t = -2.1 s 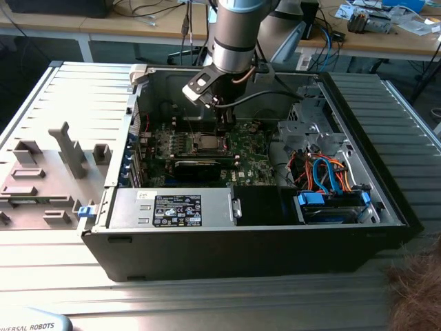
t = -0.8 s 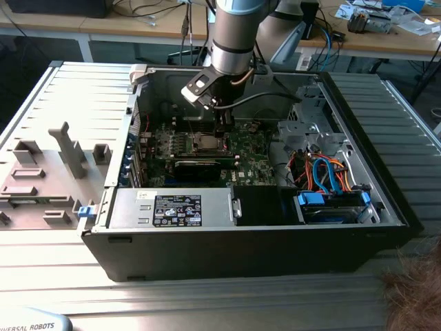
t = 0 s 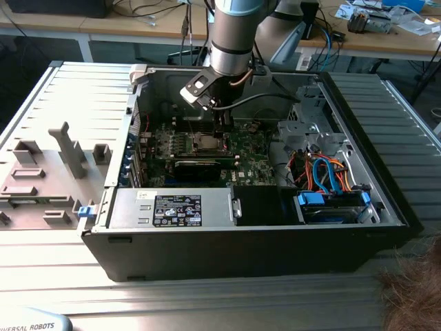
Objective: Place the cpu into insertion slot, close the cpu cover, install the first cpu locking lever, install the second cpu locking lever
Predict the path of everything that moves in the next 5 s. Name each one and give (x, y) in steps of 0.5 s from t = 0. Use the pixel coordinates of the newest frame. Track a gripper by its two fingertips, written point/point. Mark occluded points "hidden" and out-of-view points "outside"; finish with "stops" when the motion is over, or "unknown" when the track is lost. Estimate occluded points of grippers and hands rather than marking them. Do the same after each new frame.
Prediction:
gripper: (218, 137)/(218, 137) (218, 137)/(218, 137) (217, 138)/(217, 138) (216, 138)/(216, 138) (215, 139)/(215, 138) (215, 139)/(215, 139) (215, 139)/(215, 139) (214, 139)/(214, 139) (214, 140)/(214, 139) (210, 140)/(210, 140) (207, 140)/(207, 140)

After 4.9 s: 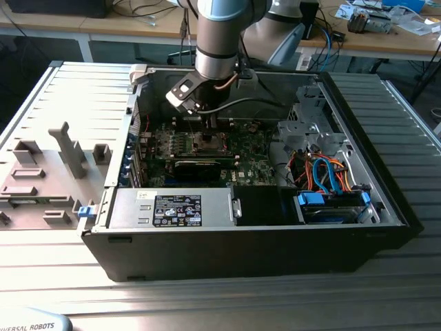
gripper: (207, 140)/(207, 140) (204, 140)/(204, 140) (201, 142)/(201, 141) (201, 142)/(201, 142) (205, 142)/(205, 142) (210, 141)/(210, 141) (212, 140)/(212, 140) (214, 138)/(214, 138) stops

